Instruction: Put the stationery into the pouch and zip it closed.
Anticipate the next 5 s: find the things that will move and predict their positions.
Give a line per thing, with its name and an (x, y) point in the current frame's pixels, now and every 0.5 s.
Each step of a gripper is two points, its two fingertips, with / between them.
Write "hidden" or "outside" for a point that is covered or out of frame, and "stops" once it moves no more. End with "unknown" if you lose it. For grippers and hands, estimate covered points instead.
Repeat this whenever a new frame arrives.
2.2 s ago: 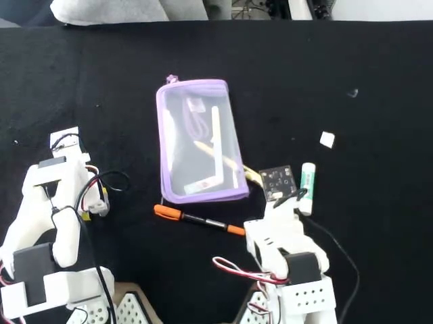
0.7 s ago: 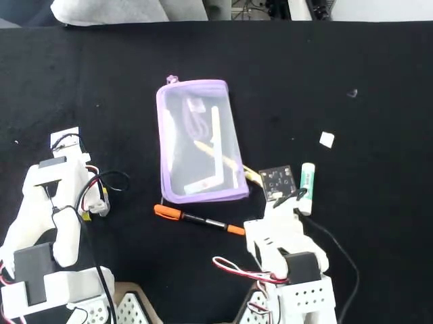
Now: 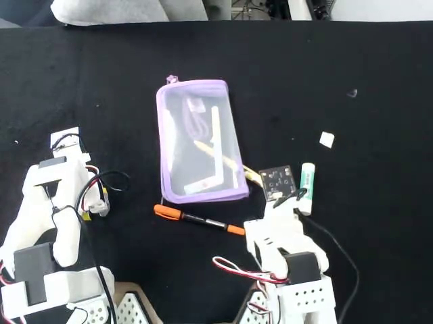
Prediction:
left gripper: (86, 217)/(91, 215) (86, 217)/(91, 215) (86, 217)/(91, 215) (86, 217)/(91, 215) (86, 217)/(91, 215) (86, 217)/(91, 215) (85, 218)/(90, 216) (85, 218)/(90, 216) (85, 217)/(91, 215) (87, 217)/(93, 215) (92, 205)/(99, 202)
right gripper: (269, 191)/(277, 189) (269, 191)/(277, 189) (269, 191)/(277, 189) (269, 191)/(277, 189) (269, 189)/(278, 187) (273, 173)/(291, 170) (279, 159)/(321, 155) (262, 139)/(320, 125) (247, 128)/(305, 111) (238, 133)/(288, 118) (229, 139)/(275, 123)

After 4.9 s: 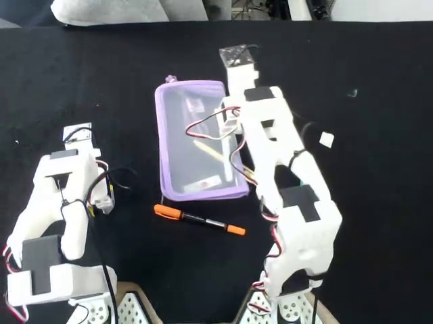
clear pouch with purple trim: (200, 140) (187, 140) (187, 140) (187, 140) (187, 140) (184, 136) stops
yellow pen: (231, 165) (221, 163) stops
left gripper: (90, 215)/(96, 213) (99, 164)/(110, 162) (117, 143)/(144, 138) (117, 135)/(143, 126) (122, 128)/(144, 113) (131, 118)/(154, 92) (139, 109)/(163, 75) (143, 106)/(168, 75) (153, 110)/(178, 82) (153, 107)/(170, 90) (153, 104)/(162, 96)
right gripper: (231, 138)/(277, 123) (221, 140)/(267, 123) stops

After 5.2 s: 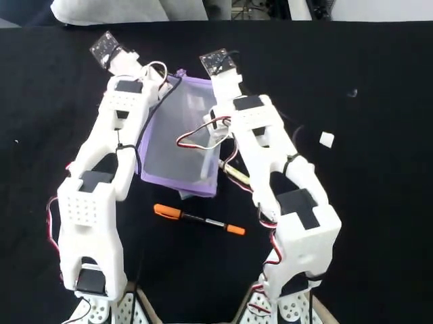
clear pouch with purple trim: (183, 135) (179, 131) (164, 128) (161, 130) (153, 130) (154, 131) (153, 136) (154, 137) (156, 137) (168, 140) (186, 146)
left gripper: (153, 103)/(161, 97) (145, 97)/(153, 90) (136, 99)/(143, 91) (136, 101)/(143, 94) (127, 101)/(134, 93) (127, 102)/(135, 95) (126, 107)/(134, 99) (128, 110)/(135, 102) (130, 112)/(137, 104) (124, 115)/(136, 96) (113, 117)/(133, 79)
right gripper: (221, 143)/(266, 126) (237, 132)/(288, 119) (244, 117)/(300, 104) (190, 158)/(238, 116) (154, 188)/(204, 144) (144, 203)/(185, 154) (144, 202)/(184, 154) (144, 192)/(180, 152) (143, 181)/(174, 151) (157, 168)/(179, 148) (181, 156)/(192, 145)

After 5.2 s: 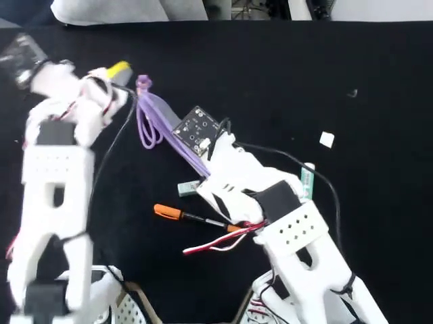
clear pouch with purple trim: (193, 148) (194, 152) (194, 153) (192, 157) (202, 170) (199, 172) (196, 172) (194, 173) (191, 162) (195, 146) (203, 136)
left gripper: (108, 118)/(132, 73) (133, 108)/(158, 82) (149, 116)/(166, 105) (154, 119)/(161, 113) (165, 124)/(171, 118) (162, 123)/(169, 117) (160, 122)/(166, 117) (157, 123)/(165, 117) (124, 115)/(138, 99) (95, 110)/(112, 87) (89, 112)/(106, 88)
right gripper: (190, 151)/(198, 144) (190, 155)/(197, 148) (190, 155)/(197, 148) (189, 155)/(197, 148) (186, 155)/(210, 134) (173, 154)/(204, 124) (164, 153)/(194, 121) (162, 154)/(186, 129) (169, 148)/(185, 133) (185, 140)/(194, 132) (200, 136)/(209, 129)

